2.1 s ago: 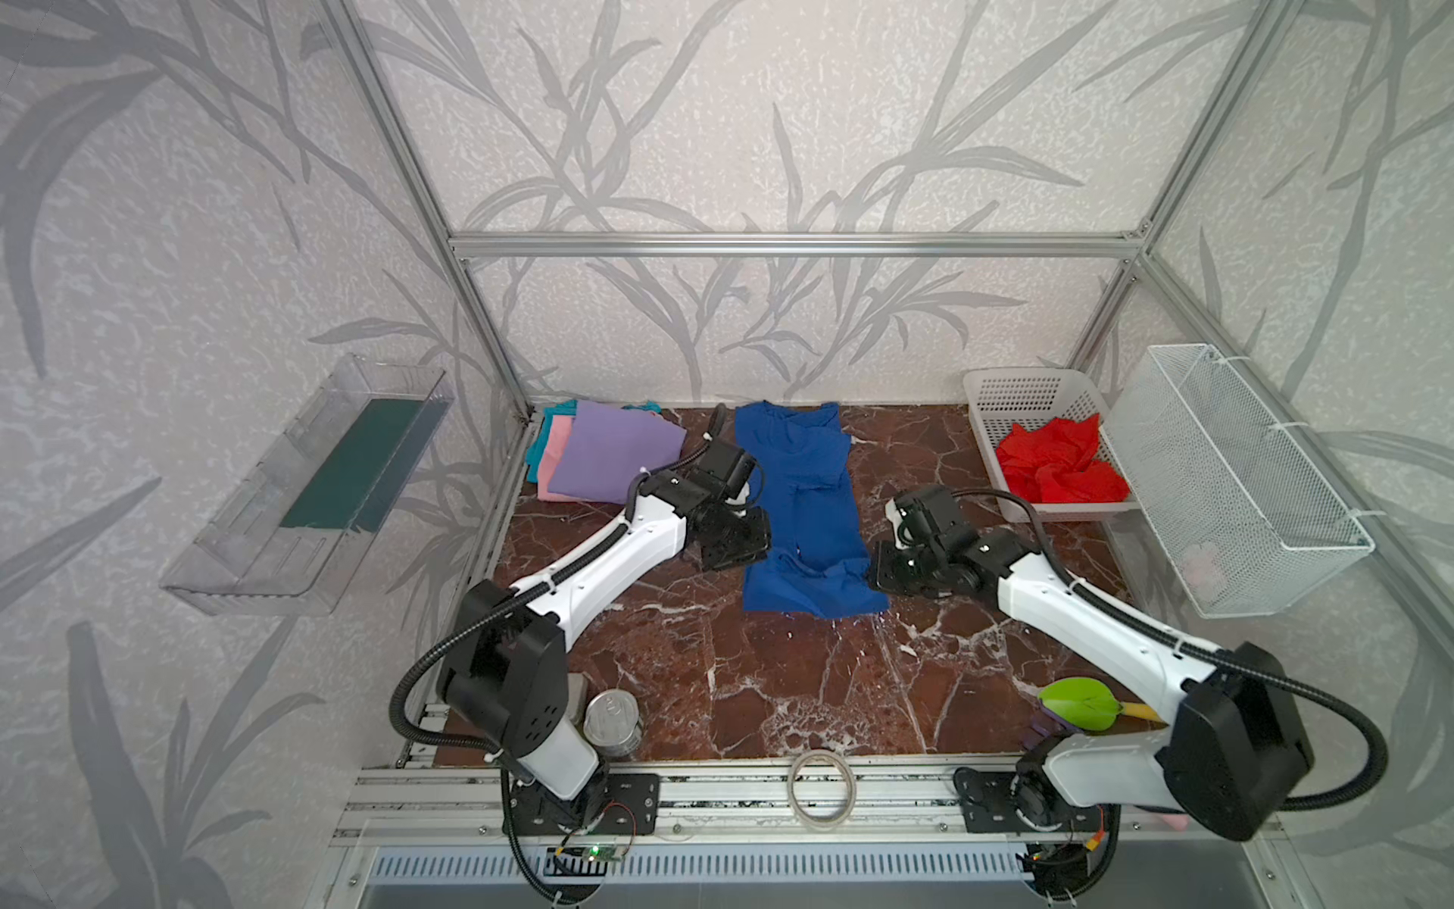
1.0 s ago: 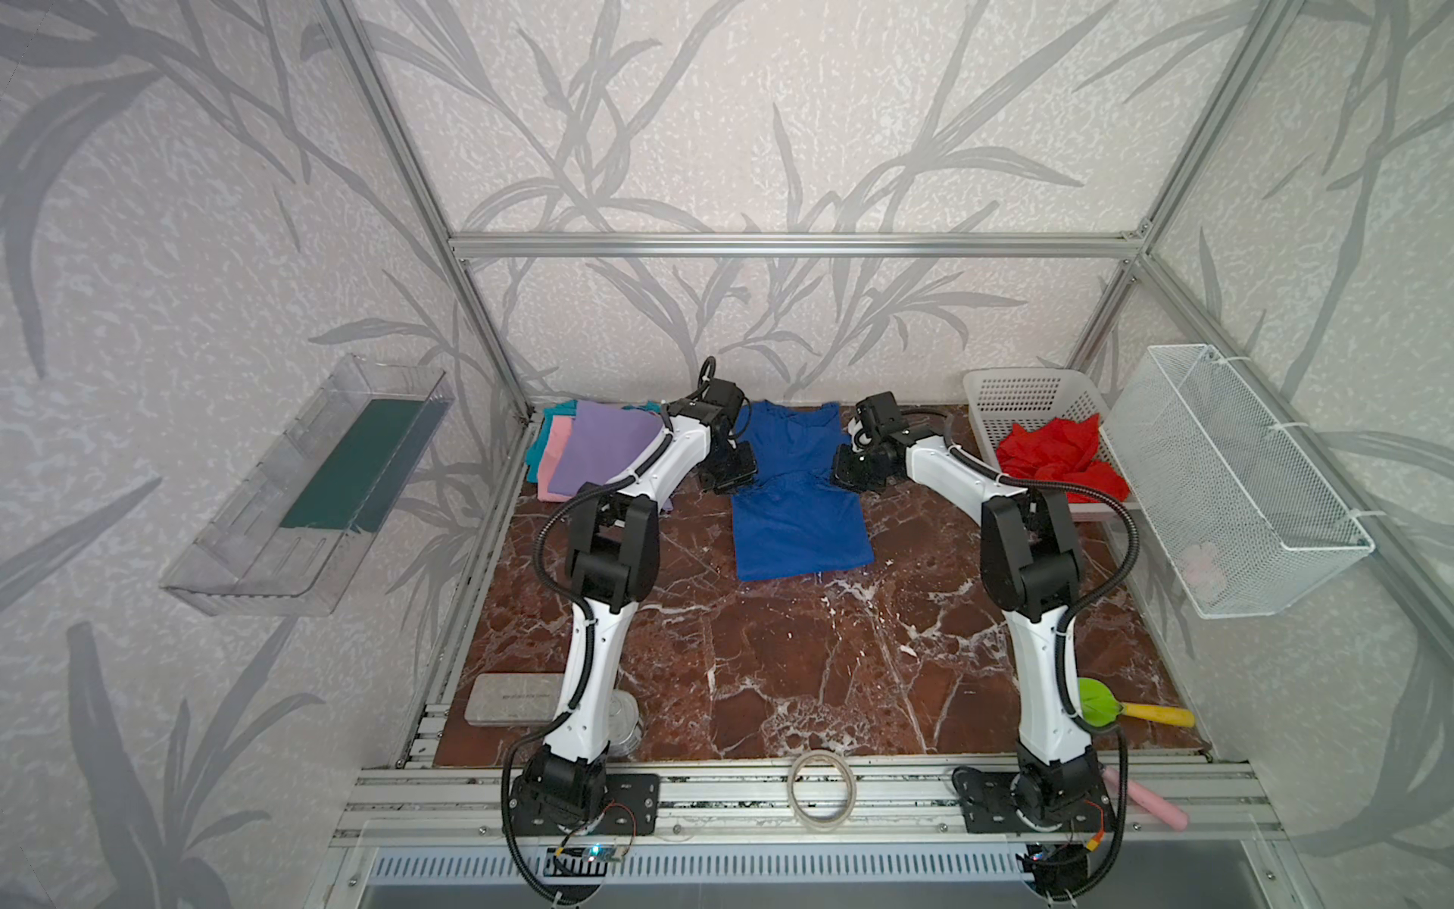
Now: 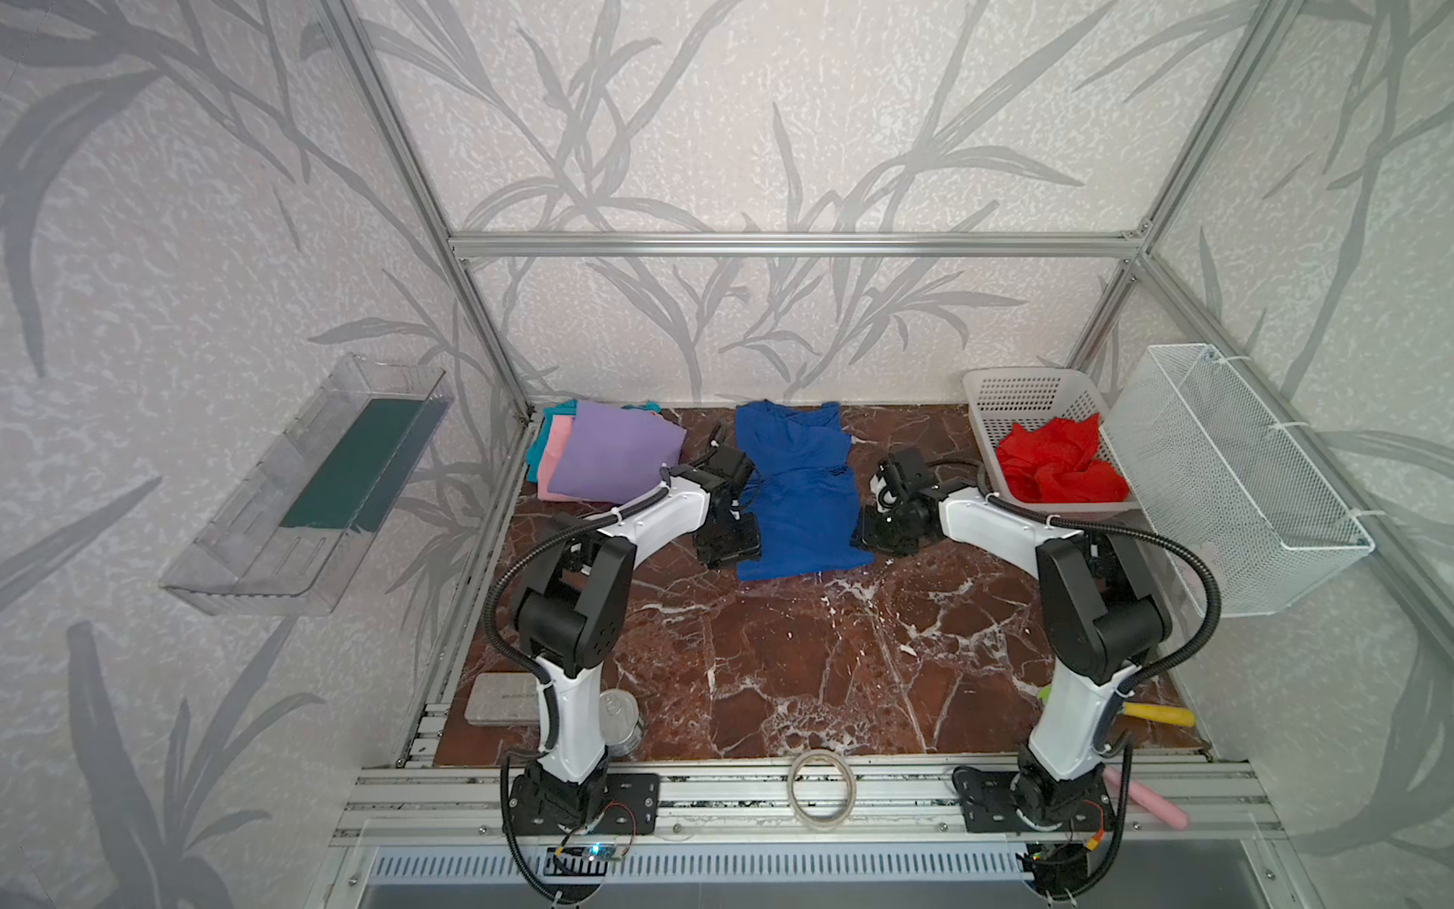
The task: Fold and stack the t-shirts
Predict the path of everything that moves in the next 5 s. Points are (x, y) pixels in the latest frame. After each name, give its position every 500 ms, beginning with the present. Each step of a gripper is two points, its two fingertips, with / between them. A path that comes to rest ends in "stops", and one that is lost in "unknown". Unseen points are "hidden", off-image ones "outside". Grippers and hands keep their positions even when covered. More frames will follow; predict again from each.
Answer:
blue t-shirt: (797, 493) (809, 505) (809, 523) (804, 539) (804, 539) (808, 541) (815, 541) (818, 541) (813, 528) stops
robot's left gripper: (734, 564)/(757, 557) (744, 573)/(759, 569) (739, 600)/(752, 596) (733, 639)/(754, 634) (729, 645)/(754, 638) (749, 634)/(750, 633) (753, 593)/(753, 593) (759, 523)/(759, 523) (750, 472)/(750, 472) (755, 464)/(755, 464) (745, 577)/(745, 577)
robot's right gripper: (850, 543)/(868, 547) (866, 577)/(866, 577) (877, 592)/(895, 595) (870, 631)/(893, 636) (870, 628)/(881, 632) (877, 634)/(877, 634) (894, 607)/(894, 607) (902, 544)/(902, 544) (886, 489)/(886, 489) (884, 469)/(884, 469) (901, 576)/(901, 576)

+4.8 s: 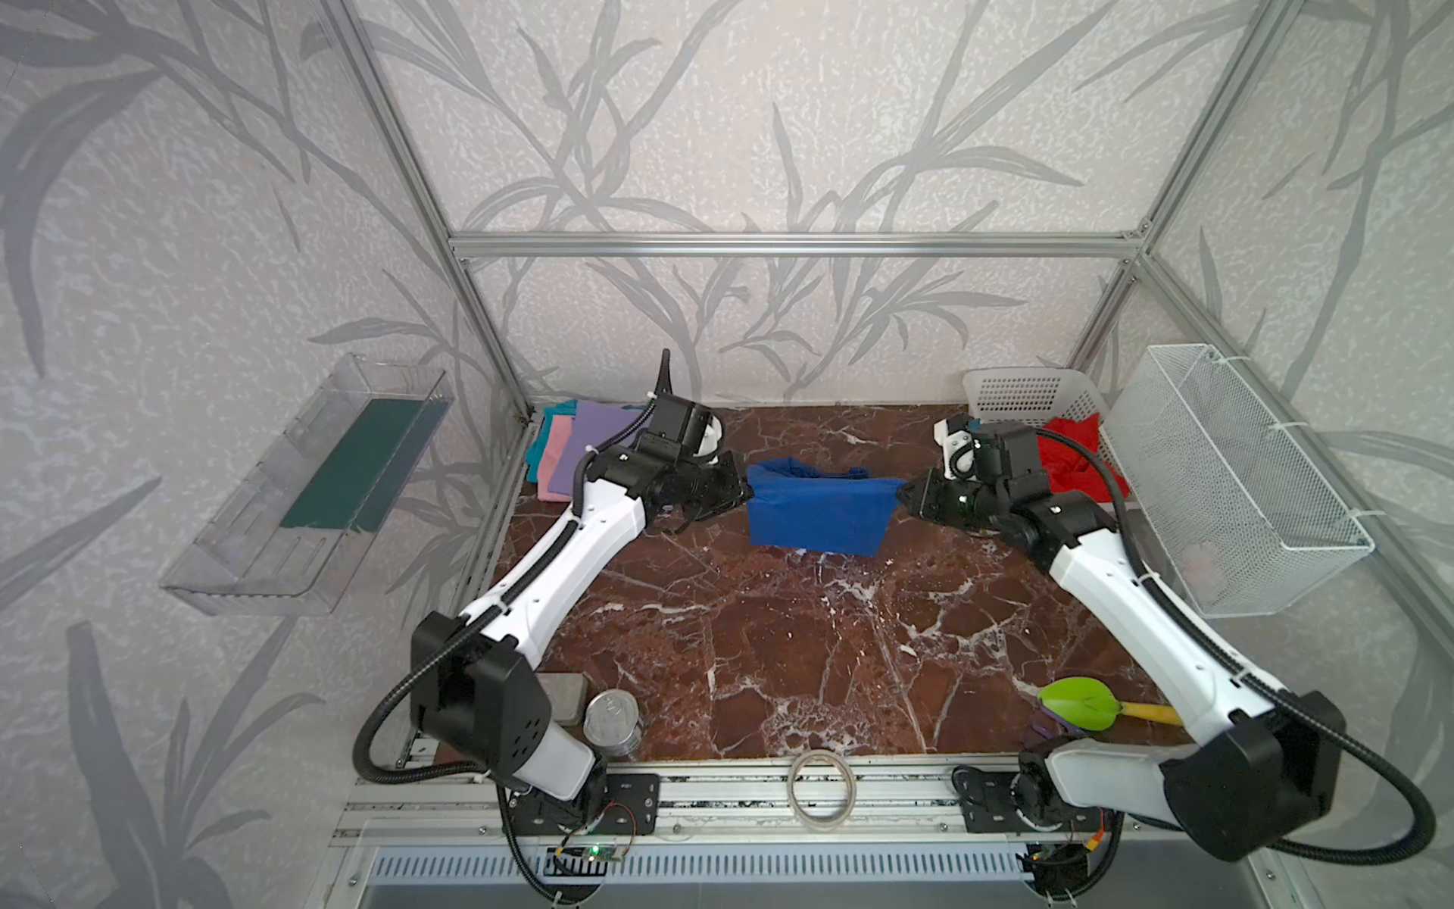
blue t-shirt: (820, 509) (816, 543) (818, 523) (817, 541) (816, 558) (815, 573) (813, 573) (811, 573) (813, 573) (814, 571) (814, 561)
robot's left gripper: (750, 493)/(751, 493) (744, 585)/(745, 585) (763, 521)/(764, 521) (708, 657)/(728, 646) (719, 599)/(745, 589) (753, 561)/(767, 556) (758, 566)/(771, 561) (732, 587)/(745, 584) (727, 661)/(756, 654) (750, 670)/(751, 669) (765, 605)/(765, 605)
robot's right gripper: (899, 493)/(899, 493) (904, 602)/(905, 602) (899, 537)/(899, 537) (895, 661)/(917, 668) (896, 603)/(919, 610) (866, 563)/(872, 565) (847, 565)/(852, 566) (886, 590)/(899, 591) (882, 675)/(906, 680) (875, 674)/(876, 674) (875, 637)/(876, 637)

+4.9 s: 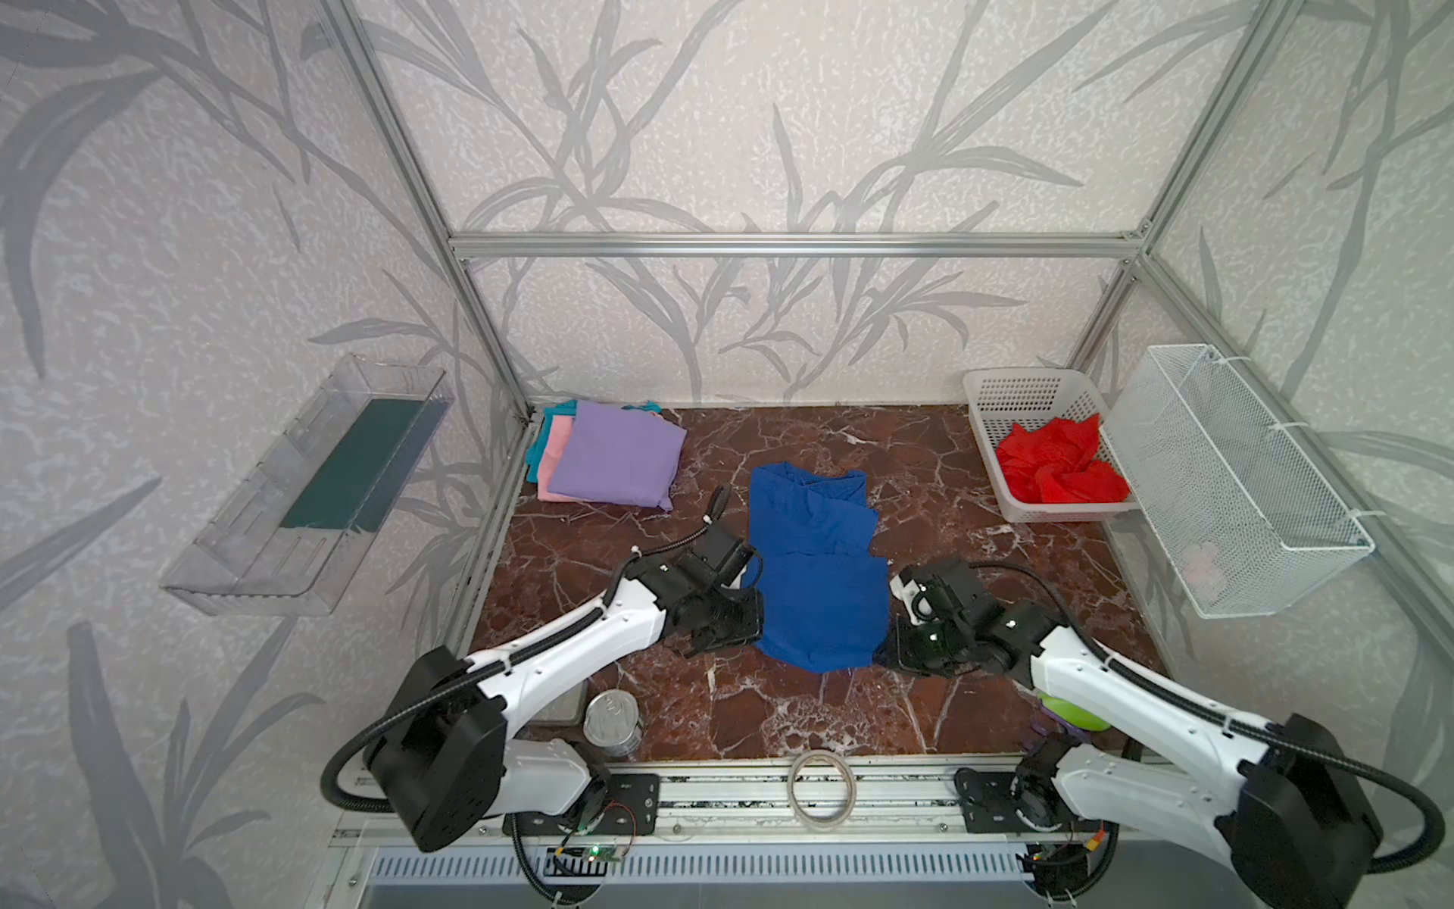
blue t-shirt: (816, 566) (807, 542) (800, 519) (802, 504) (800, 505) (796, 521) (797, 550) (794, 550) (790, 550) stops
robot's left gripper: (758, 637)/(759, 637) (757, 503)/(758, 503) (765, 450)/(766, 450) (754, 474)/(770, 461) (768, 458)/(773, 455) (751, 537)/(753, 536) (747, 575)/(762, 569) (757, 567)/(757, 567) (733, 582)/(734, 582) (711, 570)/(721, 564) (708, 565)/(719, 556)
robot's right gripper: (875, 658)/(876, 659) (876, 543)/(877, 543) (862, 481)/(863, 481) (853, 477)/(865, 489) (833, 450)/(834, 450) (821, 540)/(821, 540) (855, 544)/(855, 544) (851, 548)/(851, 548) (857, 554)/(857, 554) (756, 562)/(756, 562) (757, 599)/(757, 599)

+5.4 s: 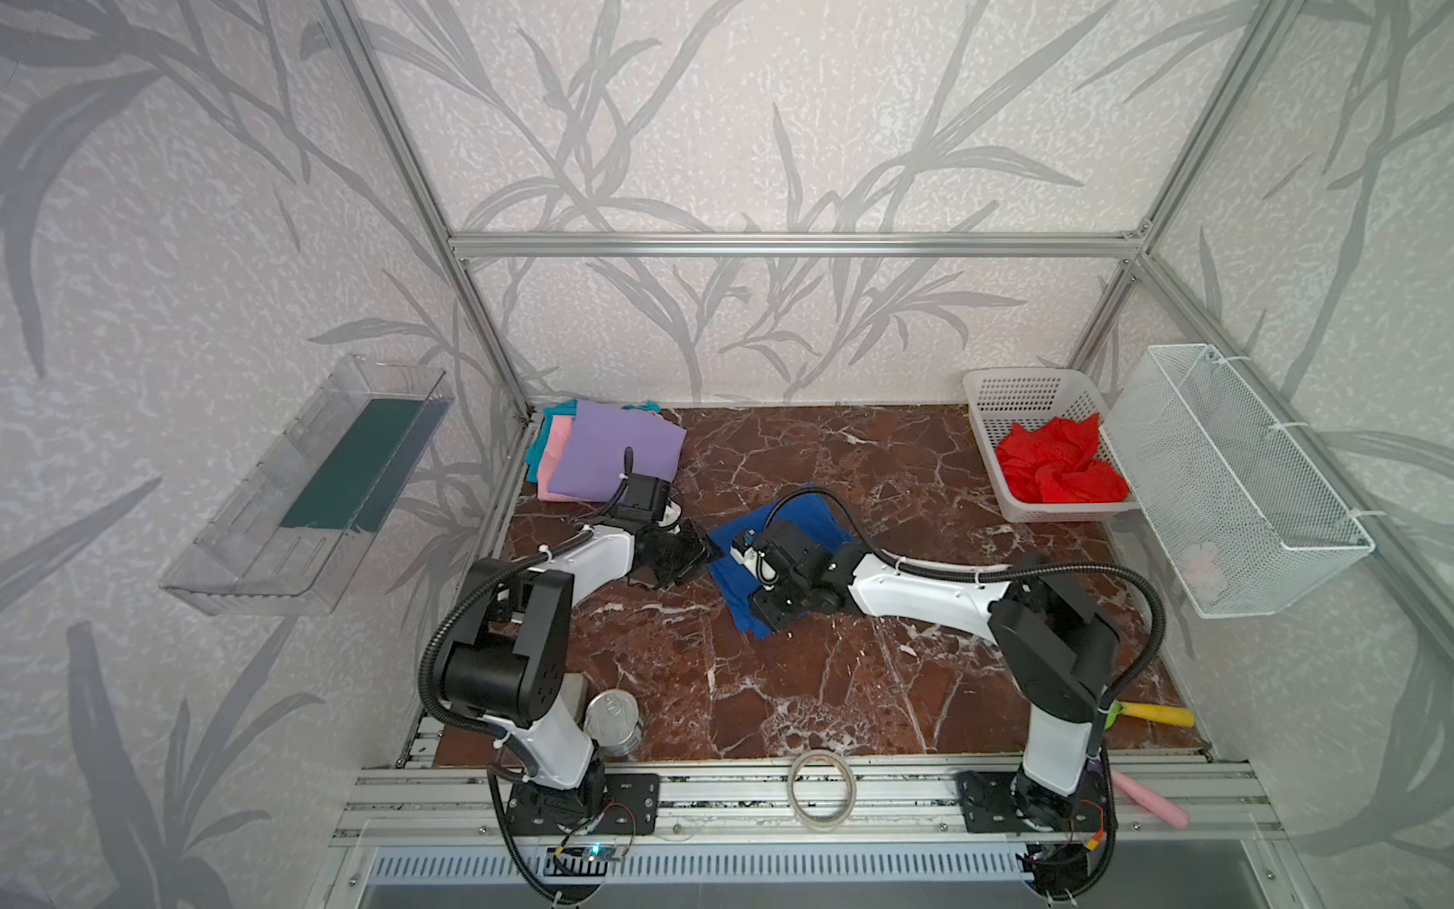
blue t-shirt: (782, 559) (780, 558) (779, 557) (773, 556) (779, 552) (781, 552) (764, 517) (725, 470) (673, 453) (641, 450) (625, 459)
robot's left gripper: (707, 568)/(722, 554) (709, 583)/(724, 568) (710, 569)/(728, 552) (701, 576)/(726, 553) (705, 569)/(728, 542) (730, 565)/(738, 555) (735, 509)/(736, 508) (685, 425)/(685, 424) (652, 416)/(653, 416) (597, 410)/(598, 410) (543, 433)/(566, 429)
robot's right gripper: (751, 612)/(768, 596) (751, 644)/(768, 616) (741, 615)/(743, 612) (746, 603)/(749, 601) (740, 593)/(743, 591) (739, 593)/(742, 591) (746, 594)/(764, 582) (797, 586)/(817, 575) (788, 596)/(807, 588) stops

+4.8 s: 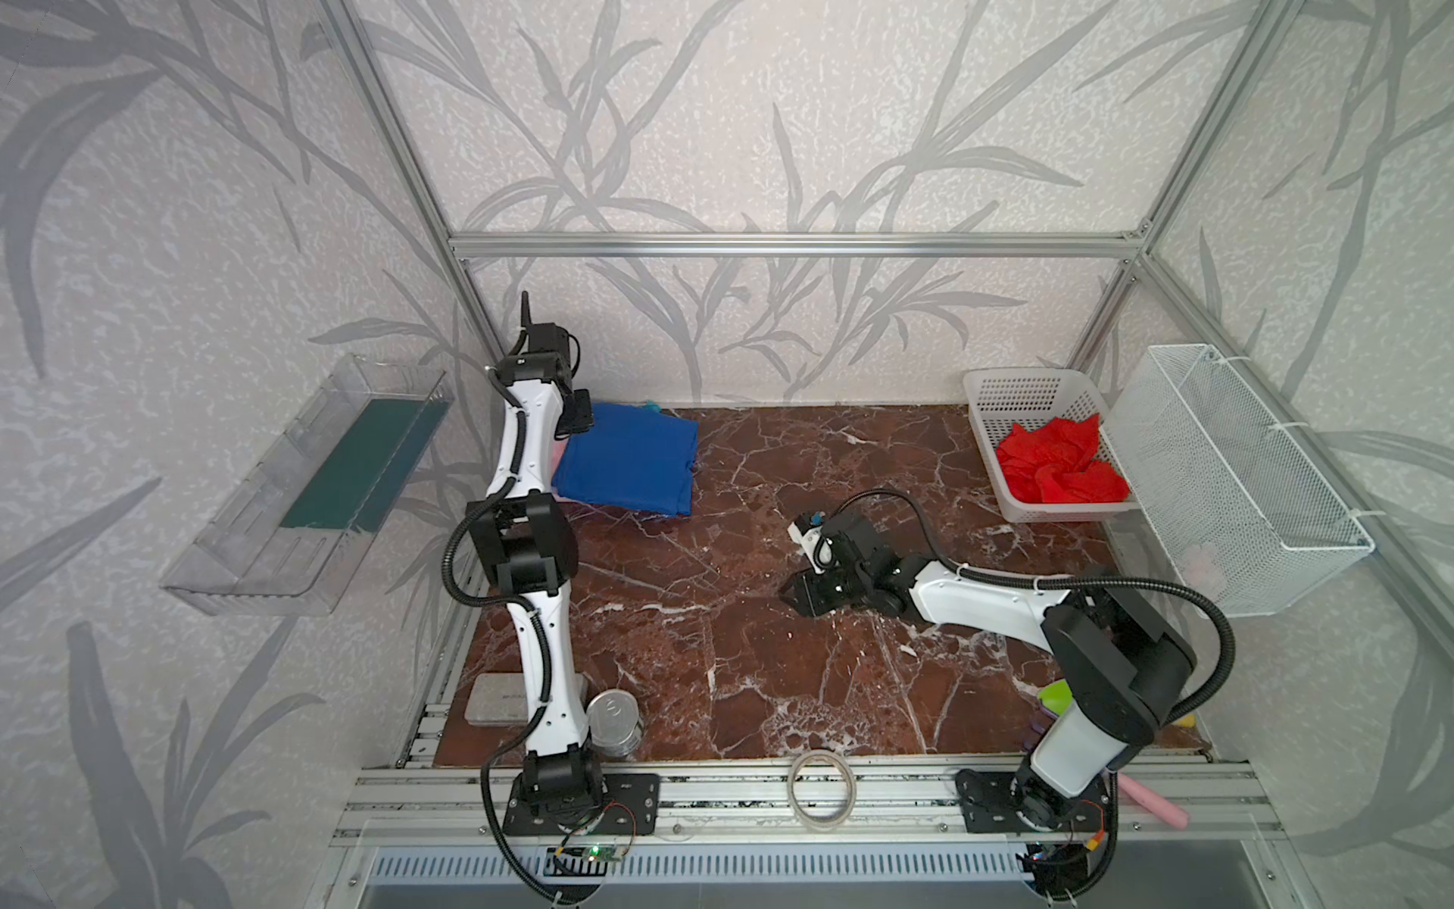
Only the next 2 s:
robot's left gripper: (557, 429)/(576, 426) (564, 437)/(588, 432) (593, 468)/(651, 455) (553, 565)/(611, 547) (529, 571)/(583, 547)
robot's right gripper: (780, 595)/(798, 588) (785, 589)/(804, 582) (845, 522)/(899, 505) (924, 551)/(983, 540) (959, 537)/(1016, 535)

